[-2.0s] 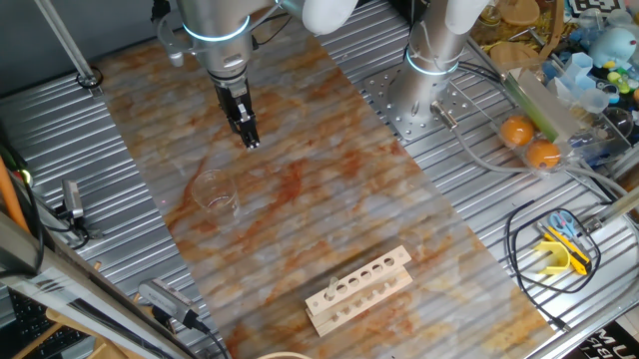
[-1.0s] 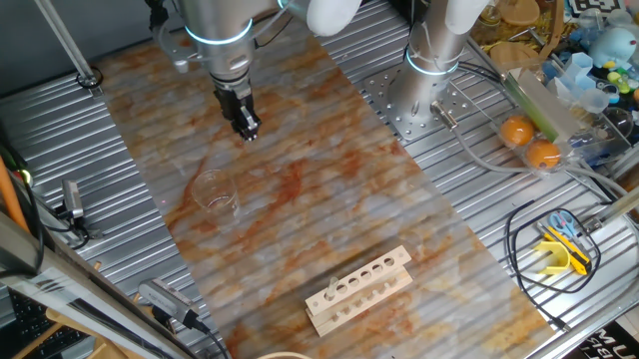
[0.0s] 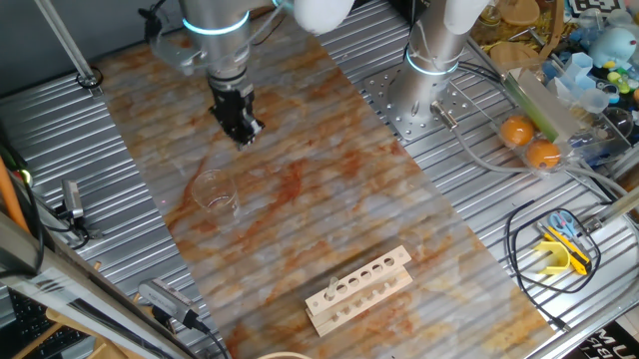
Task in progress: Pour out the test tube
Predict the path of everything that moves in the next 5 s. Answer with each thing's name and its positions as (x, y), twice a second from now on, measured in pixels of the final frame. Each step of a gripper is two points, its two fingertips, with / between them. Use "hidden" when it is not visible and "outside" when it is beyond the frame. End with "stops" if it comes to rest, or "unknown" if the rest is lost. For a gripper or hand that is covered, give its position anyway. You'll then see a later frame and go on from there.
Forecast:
gripper: (239, 152)/(239, 152) (235, 156)/(235, 156) (234, 158)/(234, 158) (233, 160)/(233, 160) (234, 160)/(234, 160) (235, 159)/(235, 159) (235, 158)/(235, 158) (235, 158)/(235, 158) (234, 158)/(234, 158) (250, 173)/(250, 173) (264, 189)/(264, 189)

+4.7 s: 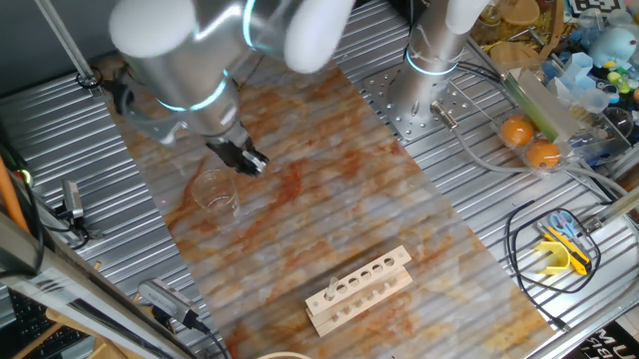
gripper: (252, 175)/(252, 175) (264, 189)/(264, 189) (264, 189)/(264, 189) (271, 193)/(271, 193) (289, 214)/(289, 214) (295, 223)/(295, 223) (295, 223)/(295, 223) (314, 238)/(314, 238) (334, 260)/(334, 260) (342, 275)/(342, 275) (346, 280)/(346, 280)

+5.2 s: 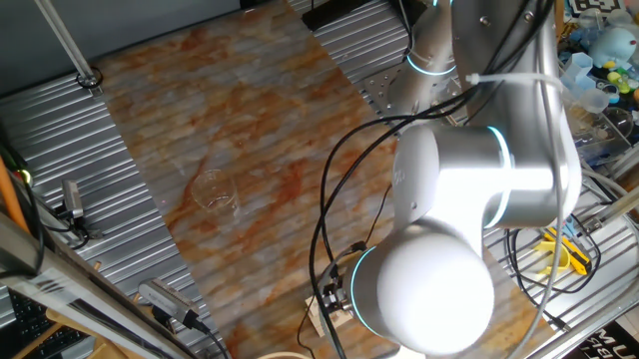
gripper: (347, 284)/(347, 284) (348, 286)/(348, 286) (348, 288)/(348, 288) (347, 288)/(347, 288) (354, 287)/(347, 291) (364, 296)/(355, 302) (359, 296)/(350, 302) (353, 295)/(344, 301) (346, 296)/(338, 302) stops

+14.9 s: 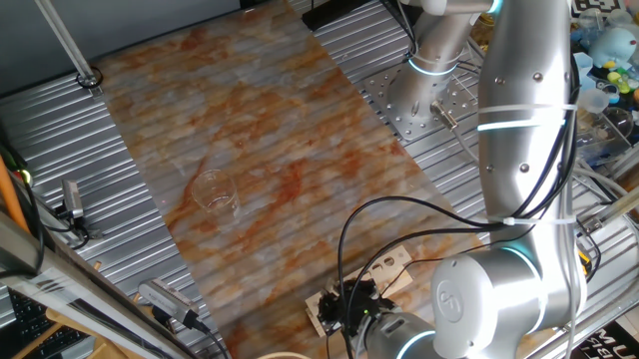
clear glass test tube: (327, 295) (327, 295) (327, 294) (326, 294) (326, 293) (326, 293) (326, 292) (326, 290) (323, 285) (320, 280) (312, 271)
gripper: (332, 286)/(326, 290) (331, 285)/(326, 289) (331, 284)/(326, 288) (331, 282)/(326, 286) (331, 281)/(326, 285) (332, 280)/(326, 284) (333, 278)/(327, 282) (333, 277)/(327, 281) (332, 271)/(326, 275) (328, 263)/(322, 267) (319, 253)/(313, 257)

